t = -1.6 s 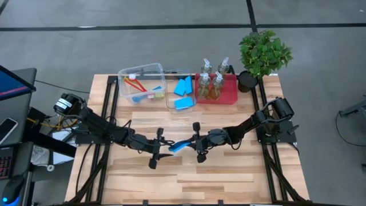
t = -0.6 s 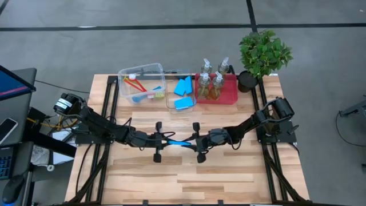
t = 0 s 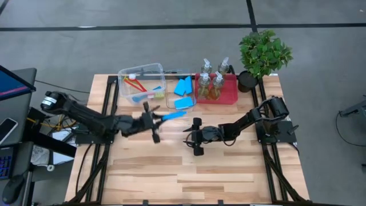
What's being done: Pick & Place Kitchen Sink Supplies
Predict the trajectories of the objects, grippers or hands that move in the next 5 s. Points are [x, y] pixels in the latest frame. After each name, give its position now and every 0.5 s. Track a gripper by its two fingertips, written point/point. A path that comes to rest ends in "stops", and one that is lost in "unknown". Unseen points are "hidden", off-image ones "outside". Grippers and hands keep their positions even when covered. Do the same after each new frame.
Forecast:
blue sponge: [174, 116] [173, 107] [173, 99] [172, 94] stops
left gripper: [169, 115]/[169, 118] [168, 104]/[172, 112] [167, 92]/[175, 106] [163, 94]/[170, 109] [154, 115]/[156, 127] [147, 128]/[146, 137] [145, 127]/[144, 136] [143, 127]/[141, 135] stops
right gripper: [182, 132]/[182, 142] [183, 132]/[183, 142] [183, 132]/[183, 141] [183, 132]/[183, 142] [182, 134]/[183, 143] [188, 133]/[188, 142] [202, 128]/[203, 138] [217, 123]/[217, 133] [224, 122]/[224, 132] stops

